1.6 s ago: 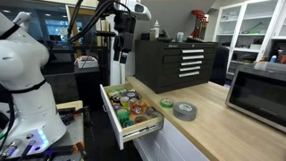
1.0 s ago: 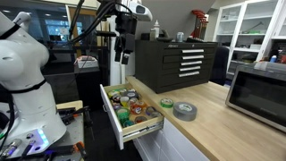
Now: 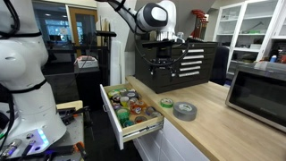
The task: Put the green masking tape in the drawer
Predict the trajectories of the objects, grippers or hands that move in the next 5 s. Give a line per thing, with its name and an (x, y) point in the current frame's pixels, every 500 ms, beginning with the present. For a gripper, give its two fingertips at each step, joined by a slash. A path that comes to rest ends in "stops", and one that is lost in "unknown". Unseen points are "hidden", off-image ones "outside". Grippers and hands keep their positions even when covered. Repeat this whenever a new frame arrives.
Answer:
gripper: (171, 82)/(155, 80) (172, 76)/(156, 76) (172, 77)/(156, 77) (174, 81)/(159, 81) (170, 85)/(157, 85) (170, 85)/(157, 86) (167, 93)/(154, 93) (168, 98)/(155, 98) (168, 101)/(156, 101) (166, 102)/(157, 103) (163, 104)/(160, 104)

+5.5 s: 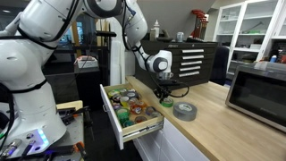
green masking tape roll: (167, 102) (161, 102) (154, 103) (143, 107) (139, 109) (141, 114) (143, 117) stops
gripper: (162, 103)/(161, 103) (158, 103)/(157, 103) (150, 104)/(148, 104) (139, 107)/(138, 107) (133, 109)/(132, 109) (136, 116)/(135, 116) (140, 118)/(138, 118) (141, 117)/(140, 117) (142, 119)/(140, 119) (145, 120)/(138, 120) (148, 109)/(137, 110)

